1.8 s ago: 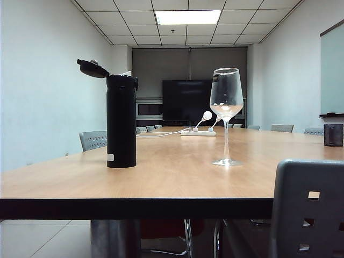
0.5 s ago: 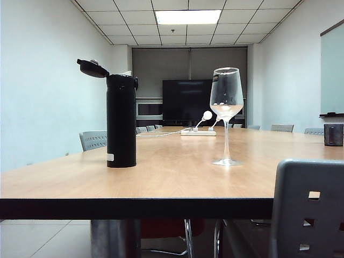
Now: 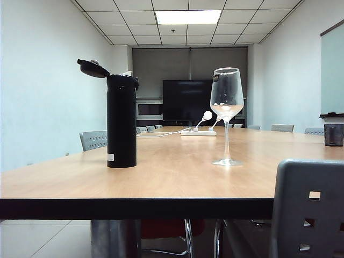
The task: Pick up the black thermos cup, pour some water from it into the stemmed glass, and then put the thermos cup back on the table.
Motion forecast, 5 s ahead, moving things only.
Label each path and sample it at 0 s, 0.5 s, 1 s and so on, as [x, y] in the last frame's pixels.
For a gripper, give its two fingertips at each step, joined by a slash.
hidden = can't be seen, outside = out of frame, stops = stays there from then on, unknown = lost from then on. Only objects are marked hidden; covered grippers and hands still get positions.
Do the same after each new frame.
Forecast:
black thermos cup: [121, 119] [121, 119] [121, 119] [122, 119] [122, 119] [123, 119] [124, 119] [126, 119] [127, 119] [132, 114] [136, 104]
robot's left gripper: outside [37, 9]/outside [95, 101]/[128, 96] [110, 113]/[141, 108] [111, 126]/[142, 123] [111, 116]/[141, 113] [120, 116]/[141, 113] [120, 116]/[141, 113] [120, 115]/[141, 114] [120, 113]/[141, 113] [131, 100]/[152, 97]
robot's right gripper: outside outside outside outside outside outside outside outside stops

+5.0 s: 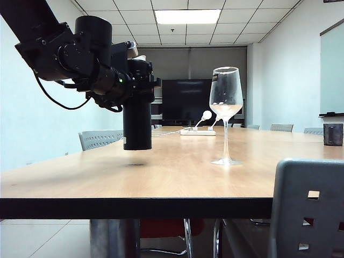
black thermos cup: [137, 103] [146, 94] [151, 79] [157, 72] [162, 71] [168, 68] [174, 57] [176, 76] [187, 84] [181, 80] [176, 77]
robot's left gripper: [131, 100]/[152, 98] [143, 94]/[162, 93] [147, 72]/[167, 72] [154, 68]/[173, 69] [157, 65]/[176, 67] [162, 66]/[182, 65] [168, 55]/[187, 53] [172, 87]/[190, 90] [185, 78]/[202, 87] [177, 71]/[193, 82] [176, 68]/[190, 82]

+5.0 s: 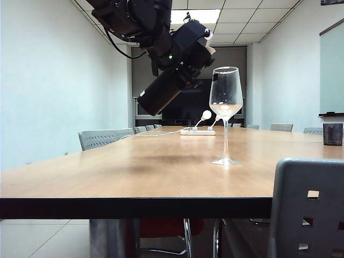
black thermos cup: [176, 77] [175, 77] [176, 77] [176, 77] [178, 76] [174, 68] [175, 66] [179, 61] [183, 58] [182, 60] [176, 61]
robot's left gripper: [176, 68]/[190, 82] [176, 67]/[188, 82] [177, 67]/[189, 83] [178, 66]/[188, 83] [182, 64]/[189, 83] [177, 58]/[185, 77] [181, 55]/[187, 75] [184, 47]/[190, 67] [191, 44]/[195, 66] [188, 47]/[191, 69] [184, 49]/[187, 70]

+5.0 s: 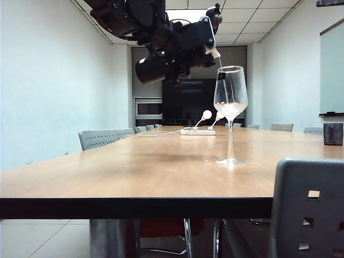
black thermos cup: [176, 61] [179, 64] [182, 63] [181, 63] [180, 56] [176, 53] [177, 52] stops
robot's left gripper: [184, 49]/[187, 70] [188, 52]/[191, 73] [190, 50]/[193, 71] [189, 50]/[191, 71] [190, 45]/[191, 66] [185, 40]/[187, 61] [187, 39]/[188, 61] stops

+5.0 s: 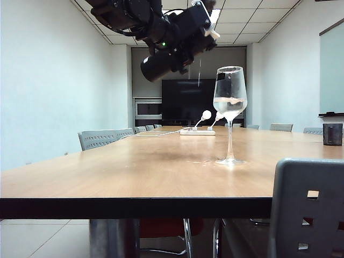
black thermos cup: [179, 54] [180, 55] [183, 61] [181, 63] [174, 59] [163, 42] [150, 4] [145, 0] [147, 13] [146, 43] [142, 68]
robot's left gripper: [184, 40]/[190, 59] [181, 42]/[194, 56] [181, 49]/[199, 53] [170, 63]/[190, 63] [168, 58]/[188, 58] [155, 43]/[176, 41] [142, 6]/[164, 1] outside [142, 3]/outside [138, 40]/[161, 37] [136, 59]/[159, 57]

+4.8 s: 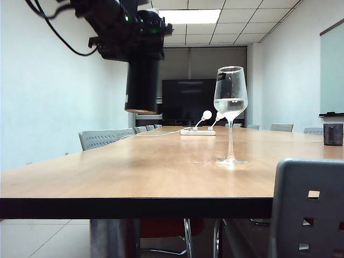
black thermos cup: [144, 61] [138, 82] [133, 112] [133, 115] [133, 116] [135, 119] [142, 119] [148, 119] stops
robot's left gripper: [137, 57]/[160, 55] [130, 77]/[153, 76] [126, 106]/[147, 105] [127, 112]/[148, 110] [127, 111]/[148, 109] [123, 99]/[152, 96] [126, 108]/[156, 105] [134, 110]/[165, 105] [134, 111]/[165, 106] [134, 111]/[165, 106] [131, 96]/[163, 91]

